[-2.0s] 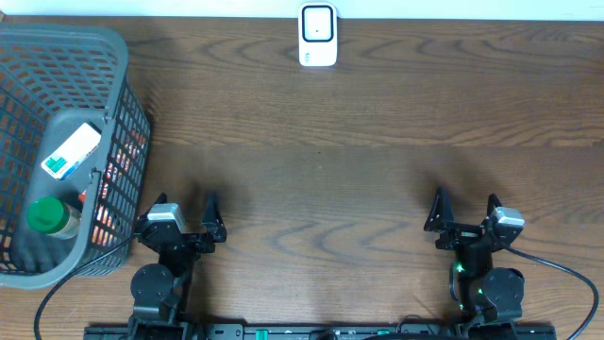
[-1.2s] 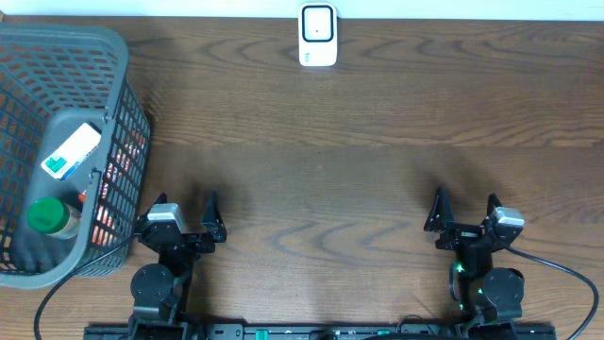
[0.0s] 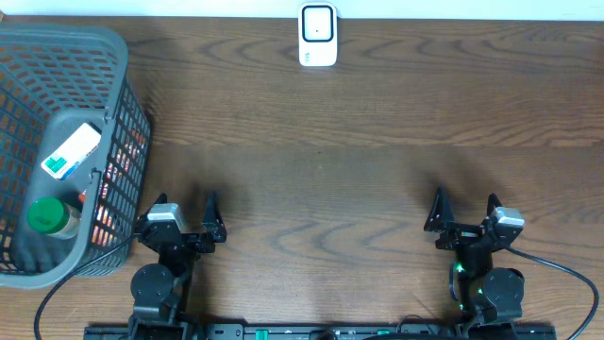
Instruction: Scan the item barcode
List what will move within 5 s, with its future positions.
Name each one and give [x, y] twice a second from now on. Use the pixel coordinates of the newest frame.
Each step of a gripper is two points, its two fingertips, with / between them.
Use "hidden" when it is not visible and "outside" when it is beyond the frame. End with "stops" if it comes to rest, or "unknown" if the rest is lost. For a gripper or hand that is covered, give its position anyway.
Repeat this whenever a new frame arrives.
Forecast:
robot's left gripper: [165, 194]/[211, 193] [202, 191]/[246, 207] [182, 173]/[234, 190] [150, 136]/[209, 141] outside/[14, 136] [10, 226]/[38, 178] [17, 232]/[41, 187] [31, 238]/[53, 197] [40, 240]/[61, 201] [49, 239]/[64, 209] [18, 208]/[28, 173]

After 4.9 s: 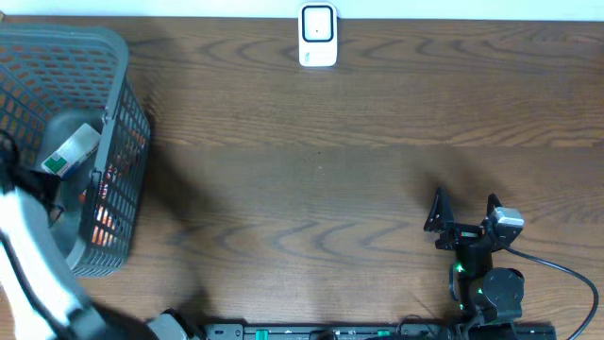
green-lidded jar: hidden [145, 134] [247, 138] hidden hidden [304, 177] stops
small orange box: [103, 225] hidden hidden [103, 225] [103, 225] [103, 225] [103, 225] [103, 225] [103, 225] [73, 204] [24, 169]
robot's left gripper: [26, 222]/[38, 190] [89, 150]/[108, 127] [237, 136]/[266, 131] [299, 165]/[321, 182] [290, 165]/[312, 192] [236, 113]/[291, 139] outside/[22, 150] [38, 215]/[78, 178] [80, 230]/[117, 200] [98, 224]/[115, 209] [20, 165]/[41, 147]

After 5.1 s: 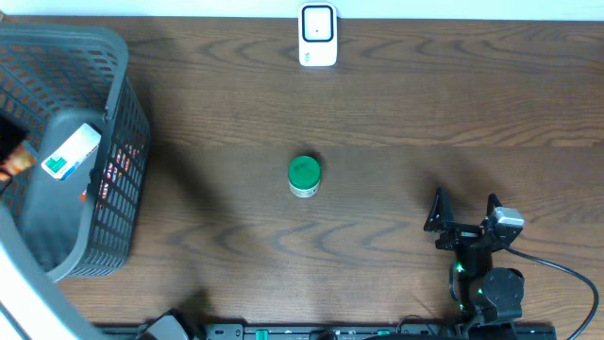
small orange box: [14, 161] [143, 166] [223, 171] [250, 172] [269, 174] stops
robot's left gripper: outside/[6, 121] [113, 136]/[135, 117] [213, 152]/[235, 140] [246, 152]/[266, 157] [255, 154]/[277, 164] [225, 129]/[269, 142] outside/[31, 130] [78, 202]/[86, 155] [106, 209]/[103, 167] [98, 186]/[98, 179] [1, 160]/[1, 157]

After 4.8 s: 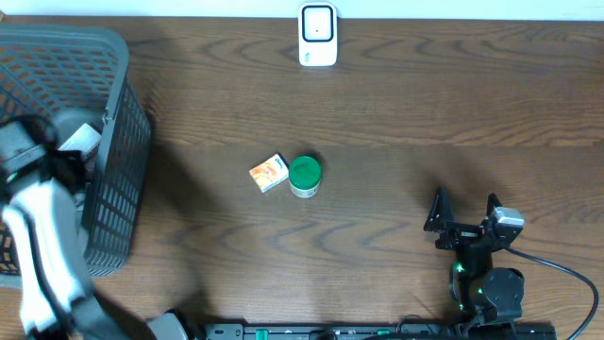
red candy bar: hidden hidden [272, 171] [305, 192] [326, 184] [343, 192] [351, 200] stops
robot's left gripper: [73, 184]/[73, 175] [47, 161]/[48, 158] [255, 150]/[257, 149] [292, 176]/[294, 175] [296, 164]/[298, 162] [331, 147]/[334, 148] [338, 173]/[362, 179] [94, 90]/[158, 75] outside/[18, 128] [60, 178]/[53, 139] [72, 164]/[59, 129]

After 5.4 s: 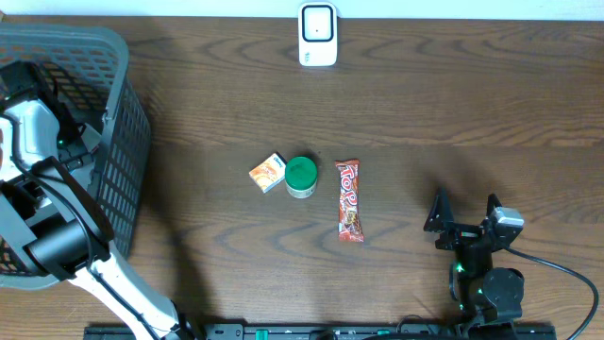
white and green box: [71, 151] [73, 155] [73, 154] [53, 129] [87, 95] [256, 118] [338, 167] [359, 196] [379, 206] stops
robot's left gripper: [75, 162]/[60, 128] [75, 173]/[60, 141] [76, 173]/[71, 157] [27, 136]/[22, 114] [43, 108]/[42, 82] [258, 105]/[278, 99] [349, 161]/[367, 171] [357, 180]/[369, 193] [386, 186]/[397, 204] [366, 170]/[382, 199] [314, 54]/[357, 93]

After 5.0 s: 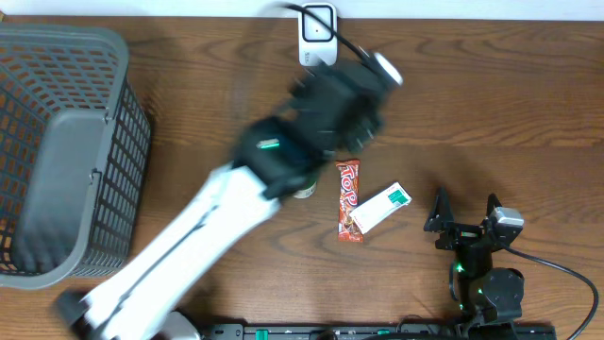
robot's left gripper: [314, 54]/[357, 93] outside/[182, 20] outside/[95, 152] outside/[99, 163] [1, 146]/[113, 150] [1, 146]/[114, 150] [1, 146]/[114, 150] [4, 145]/[116, 149] [21, 136]/[127, 142] stops
robot's right gripper: [440, 188]/[486, 194] [440, 188]/[486, 194] [440, 188]/[486, 194] [436, 220]/[473, 238] [421, 224]/[440, 248] [393, 212]/[400, 248] [377, 195]/[386, 225] [387, 204]/[393, 216] [403, 211]/[405, 215] [402, 206]/[406, 219] [401, 229]/[405, 238]

